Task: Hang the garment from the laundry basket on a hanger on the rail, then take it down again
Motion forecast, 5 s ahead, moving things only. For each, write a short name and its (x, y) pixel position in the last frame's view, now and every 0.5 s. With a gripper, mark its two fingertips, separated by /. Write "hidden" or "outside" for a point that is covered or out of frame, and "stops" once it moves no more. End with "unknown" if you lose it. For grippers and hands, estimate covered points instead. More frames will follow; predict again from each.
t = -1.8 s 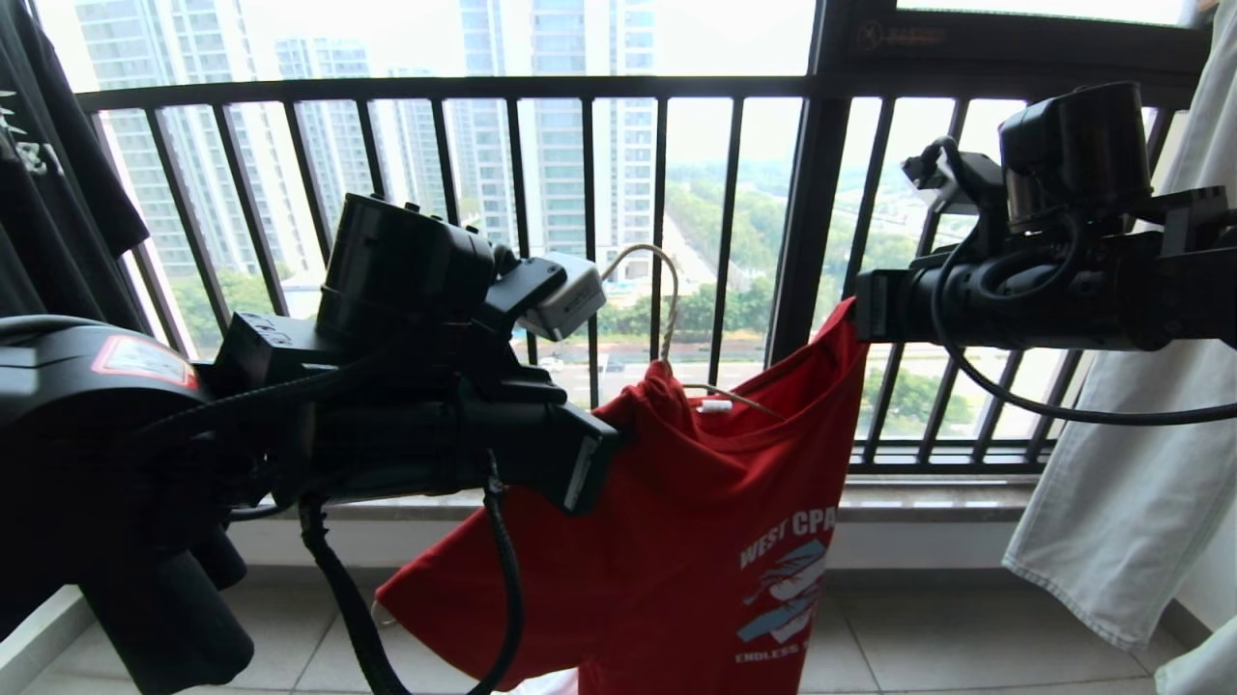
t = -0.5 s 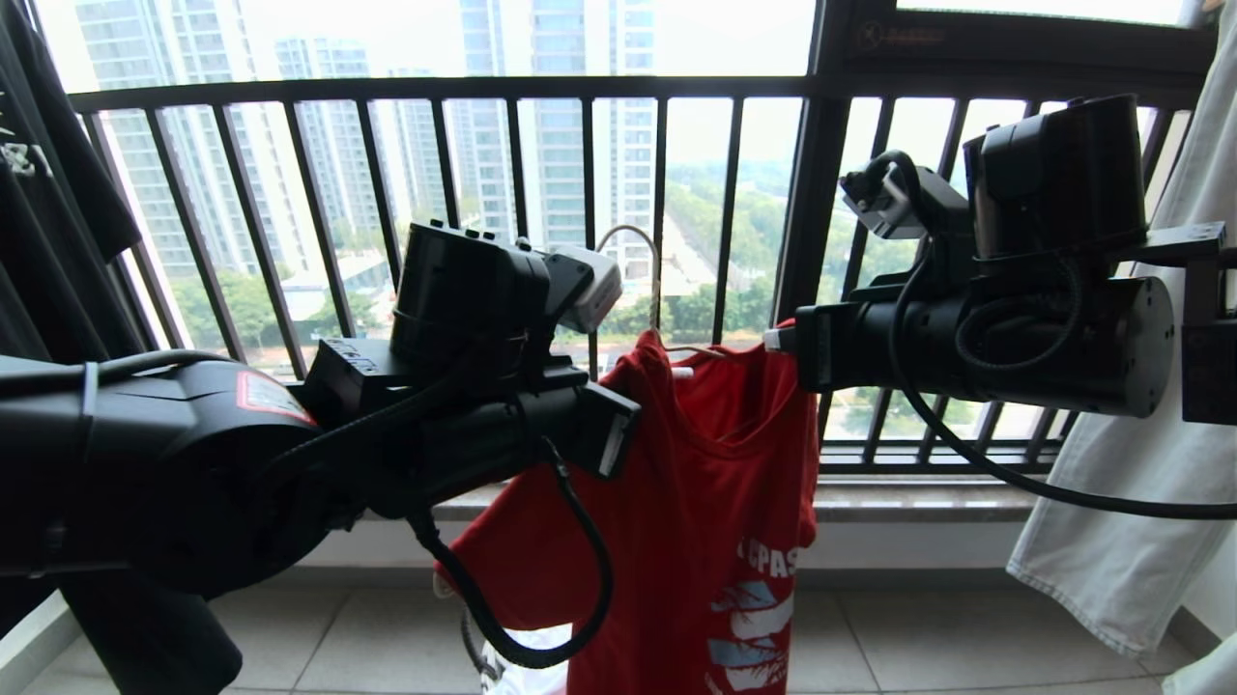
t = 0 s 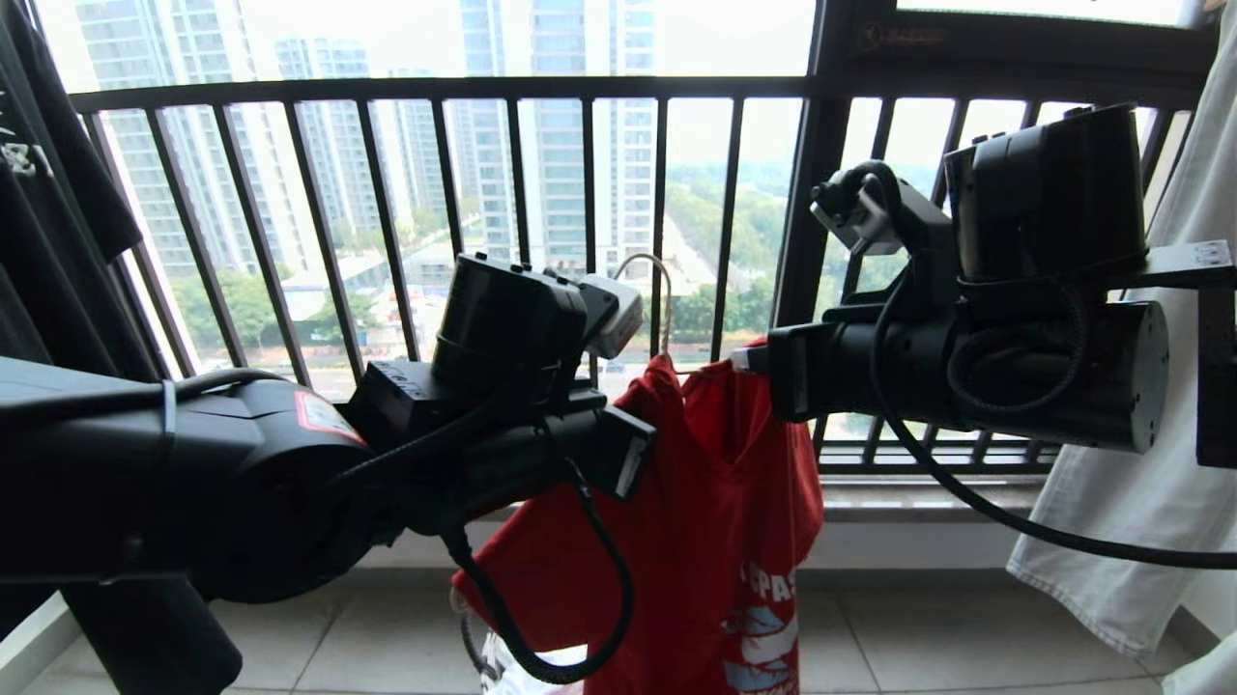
red T-shirt: (673, 541) (676, 526) (685, 528) (695, 525) (705, 520) (716, 522) (716, 528) (709, 538) (707, 525) (706, 506) (667, 510)
white wire hanger: (642, 432) (656, 416) (662, 418) (672, 424) (683, 430) (695, 438) (699, 447) (700, 445) (697, 425) (693, 401) (657, 402)
robot's left gripper: (629, 407)/(637, 411) (646, 389)/(654, 393) (648, 394)/(656, 397) (648, 391)/(656, 394) (663, 403)/(672, 407) (684, 420)/(693, 424) (697, 426)/(706, 429) (697, 422)/(707, 426) (703, 403)/(713, 406) (690, 376)/(699, 378) (647, 390)/(654, 392)
robot's right gripper: (743, 362)/(745, 362) (721, 375)/(723, 375) (718, 380)/(720, 379) (720, 387)/(722, 386) (735, 347)/(737, 346) (713, 345)/(715, 344) (704, 363)/(706, 363) (682, 374)/(744, 353) (709, 381)/(800, 347) (816, 316)/(877, 301) (888, 307)/(890, 306)

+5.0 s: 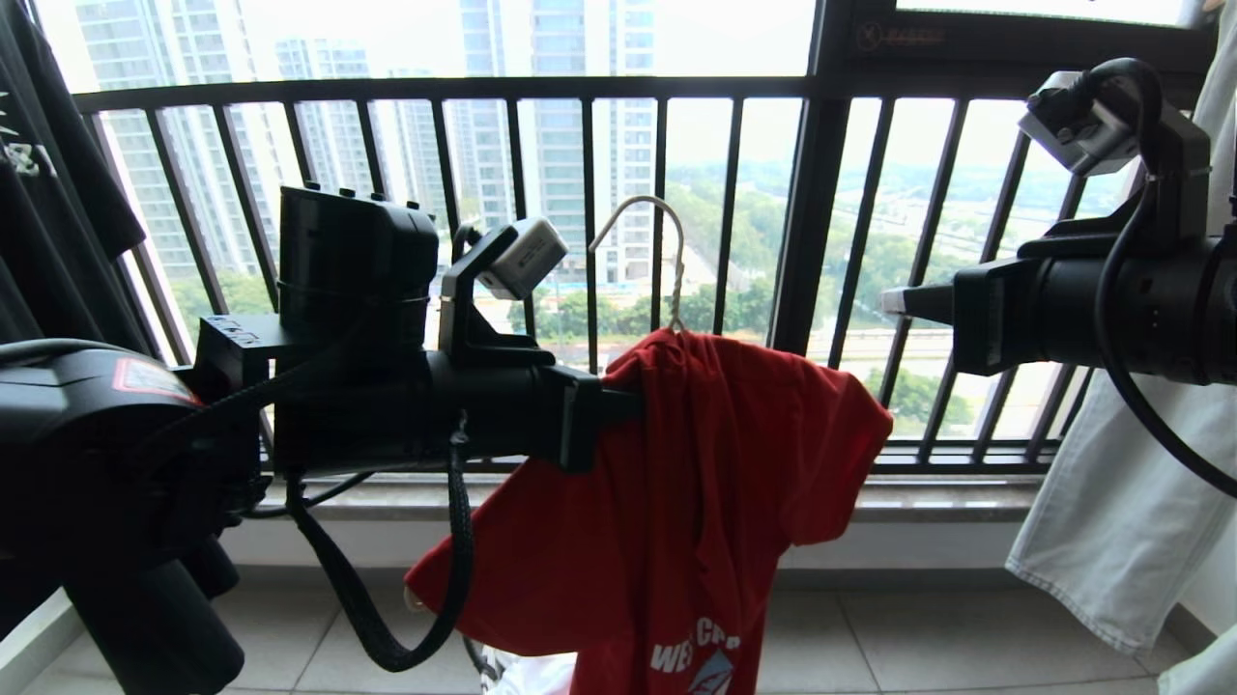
red T-shirt: (667, 510) (643, 551) (624, 575) (612, 570) (598, 562) (585, 556) (572, 551) (562, 550) (560, 550) (572, 544) (587, 536)
white wire hanger: (657, 402) (635, 452) (621, 481) (613, 470) (601, 454) (586, 440) (570, 427) stops
robot's left gripper: (647, 390)/(654, 392) (627, 435)/(632, 438) (616, 487)/(621, 492) (601, 472)/(605, 479) (585, 457)/(589, 463) (555, 443)/(557, 450) (529, 417)/(529, 424) (528, 409)/(529, 415) (528, 409)/(529, 415) (531, 387)/(536, 417) (525, 356)/(541, 406)
robot's right gripper: (888, 307)/(890, 306) (902, 380)/(904, 379) (871, 492)/(894, 436) (799, 488)/(818, 394) (758, 542)/(766, 415) (725, 576)/(724, 433) (680, 537)/(683, 441) (670, 501)/(671, 476) (666, 496)/(667, 471) (659, 490)/(662, 466) (637, 476)/(641, 454)

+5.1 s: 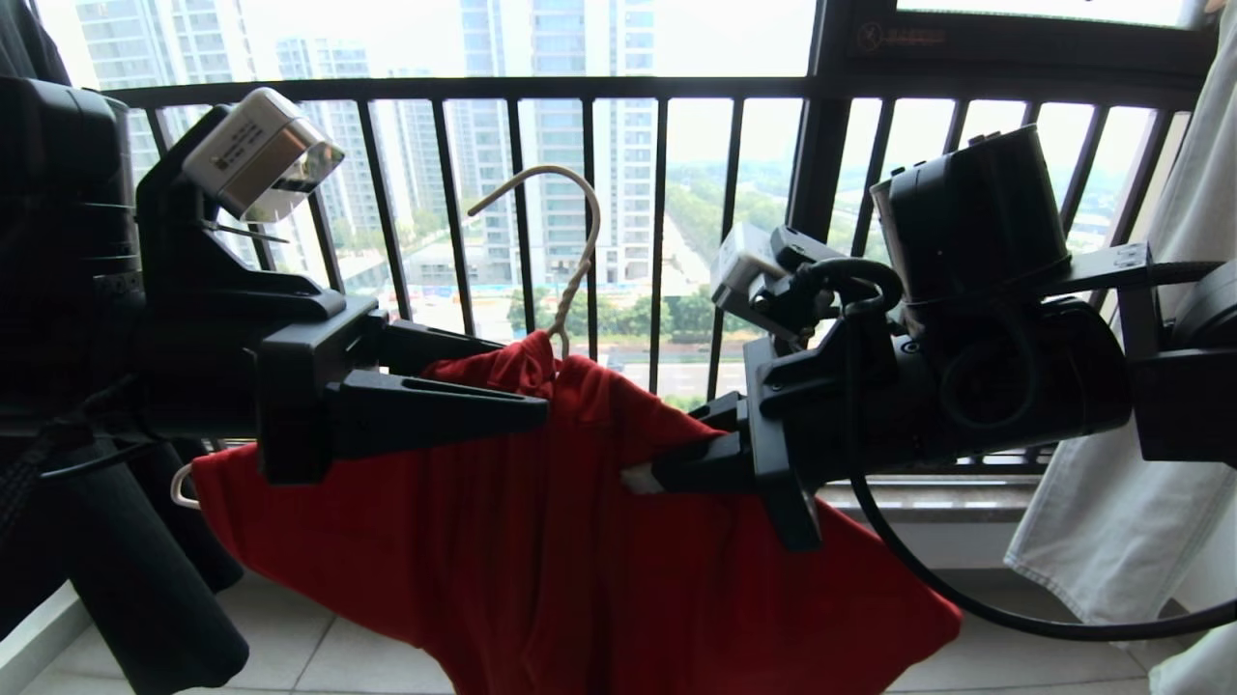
red T-shirt: (590, 535) (614, 551) (605, 546) (612, 526) (668, 500) (779, 483) (884, 468) (954, 471) (988, 473) (1002, 469) (1008, 465)
white wire hanger: (564, 425) (593, 438) (591, 430) (597, 402) (672, 371) (789, 355) (895, 335) (966, 343) (1013, 339) (1038, 331) (1046, 326)
robot's left gripper: (523, 350)/(541, 400) (494, 323)/(536, 361) (484, 327)/(528, 368) (460, 297)/(512, 332) (464, 297)/(493, 318) (466, 277)/(468, 278) (476, 266)/(478, 266) (471, 264)/(474, 264) (467, 260)/(469, 260) stops
robot's right gripper: (633, 474)/(638, 453) (630, 467)/(631, 460) (622, 465)/(624, 458) (626, 423)/(628, 418) (694, 379)/(696, 375) (798, 360)/(801, 357) (900, 318)/(904, 317) (964, 335)/(969, 334) (1012, 336)/(1017, 335) (1049, 336)/(1054, 335) (1056, 334)/(1060, 333)

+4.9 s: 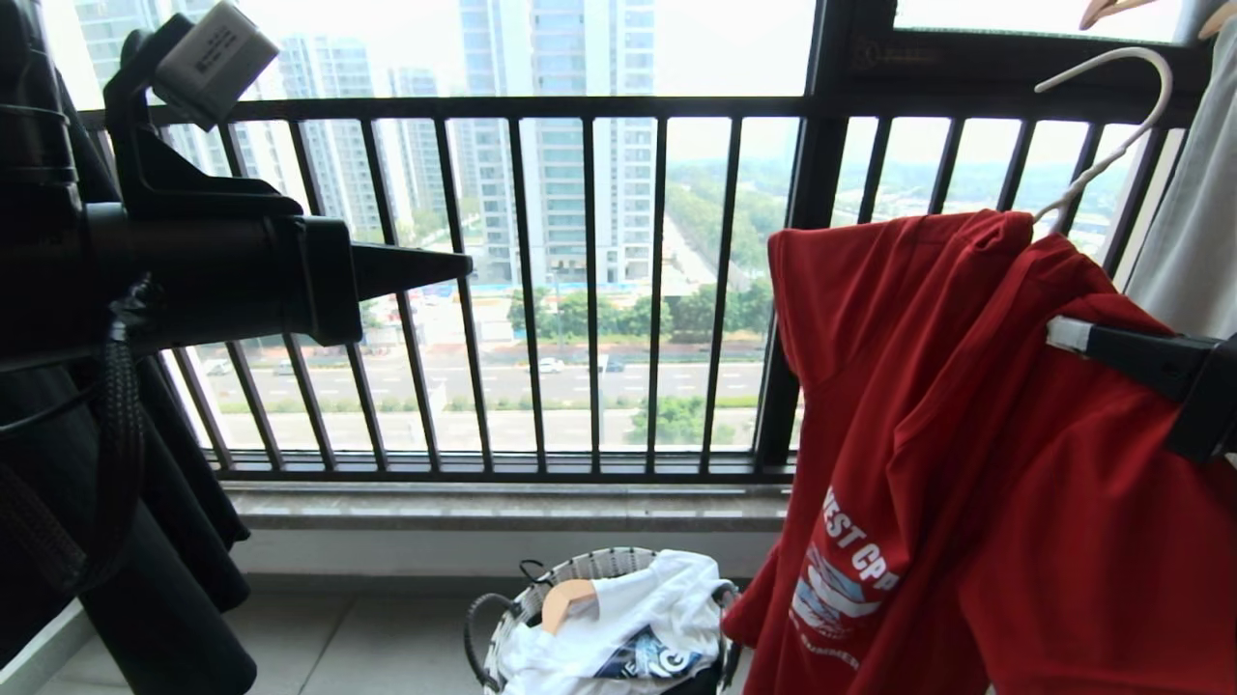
red T-shirt: (1007, 465) (1011, 463) (1011, 466) (1018, 471) (1036, 480) (1044, 483) (1048, 481) (1048, 475) (1046, 470) (1033, 484) (990, 495)
white wire hanger: (1046, 326) (1047, 324) (1051, 327) (1071, 335) (1121, 355) (1154, 367) (1164, 367) (1167, 358) (1170, 351) (1129, 372) (1035, 385)
robot's left gripper: (463, 256)/(466, 257) (464, 256)/(467, 257) (463, 255)/(466, 256) (453, 249)/(455, 250) (438, 244)/(441, 244) (371, 286)/(374, 287) (358, 279)/(360, 280) (345, 264)/(347, 264) (310, 239)/(312, 239) (268, 209)/(269, 208) (271, 179)/(272, 177)
robot's right gripper: (1054, 335)/(1059, 334) (1057, 333)/(1062, 332) (1059, 332)/(1064, 331) (1079, 349)/(1085, 348) (1180, 411)/(1185, 409) (1234, 446)/outside outside outside outside (1220, 444)/(1224, 441) (1101, 423)/(1105, 421)

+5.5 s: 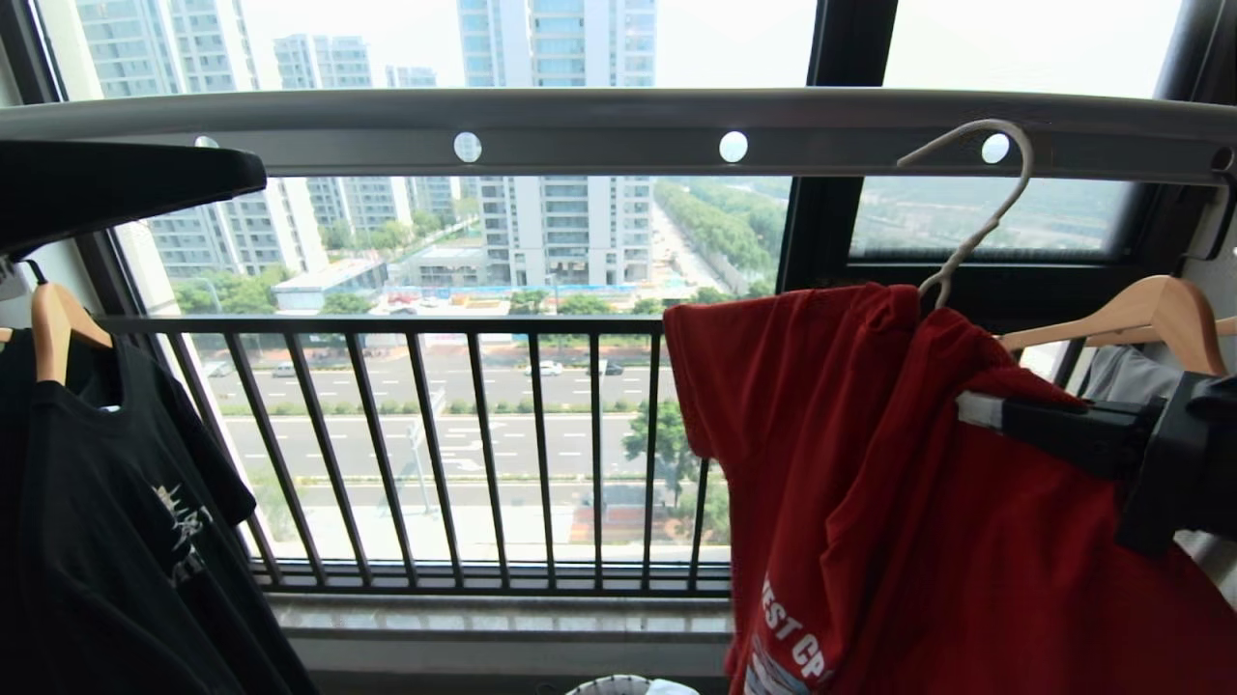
red T-shirt: (937, 502) (874, 495) (821, 486) (794, 482) (763, 469) (754, 478) (747, 480) (748, 484) (754, 491) (745, 493) (741, 493)
white wire hanger: (928, 390) (848, 365) (802, 351) (783, 343) (763, 330) (752, 355) (746, 362) (748, 369) (750, 377) stops
robot's left gripper: (265, 166)/(266, 164) (256, 154)/(257, 152) (238, 142)/(239, 140) (228, 136)/(228, 134) (213, 126)/(213, 123) (190, 105)/(190, 102) (181, 99)/(181, 96) stops
robot's right gripper: (964, 406)/(968, 403) (869, 373)/(873, 371) (811, 360)/(817, 358) (790, 348)/(795, 346) (768, 335)/(773, 333) (749, 350)/(754, 348) (741, 354)/(746, 352) (730, 370)/(756, 359) (710, 383)/(776, 355) (733, 444)/(813, 402) (773, 530)/(855, 474)

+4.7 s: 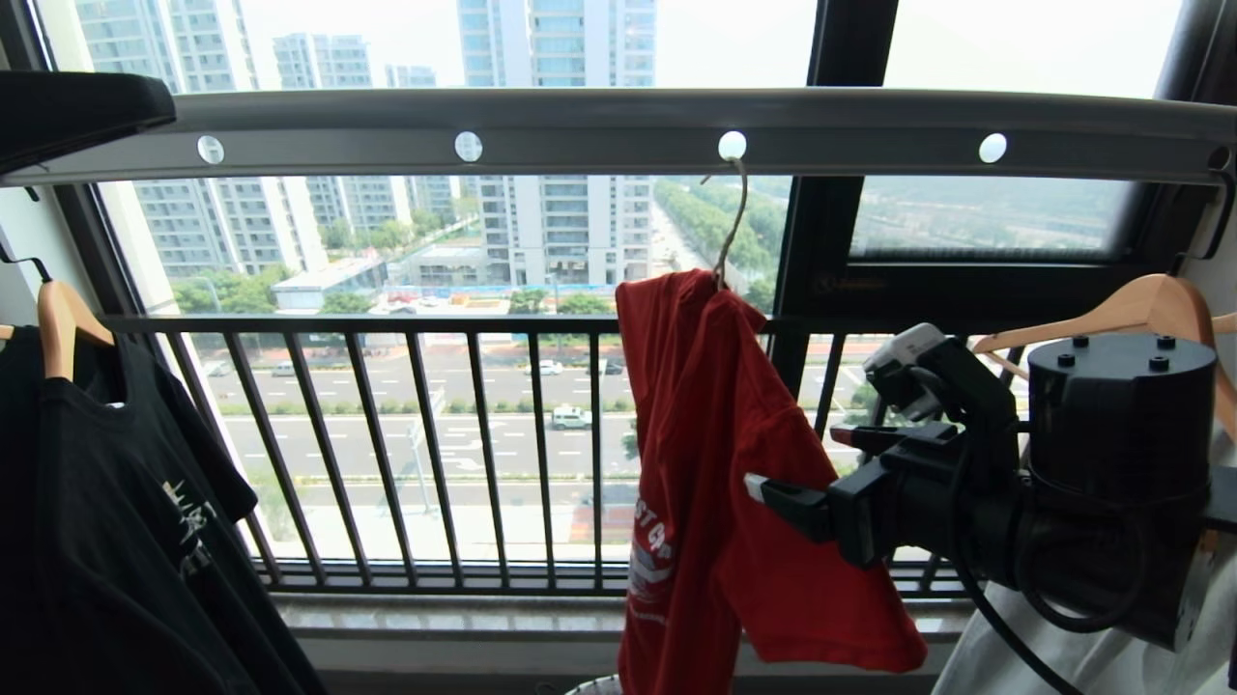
red T-shirt: (738, 492) (744, 493) (750, 494) (760, 500) (769, 506) stops
robot's left gripper: (178, 99)/(178, 96) (173, 96)/(173, 93) (173, 95)/(173, 92) (176, 97)/(176, 94) (177, 98)/(177, 95) (168, 93)/(168, 90) (161, 90)/(161, 86) (163, 93)/(163, 90) (230, 147)/(230, 145) (366, 255)/(369, 253) (434, 299)/(436, 298)
robot's right gripper: (753, 486)/(835, 436) (790, 558)/(873, 502) (843, 569)/(885, 538) (901, 583)/(903, 582) (919, 646)/(921, 644) (925, 674)/(928, 673) (912, 669)/(956, 630) (978, 545)/(1044, 498) (1064, 418)/(1066, 416) (943, 338)/(970, 324) (801, 371)/(868, 331)

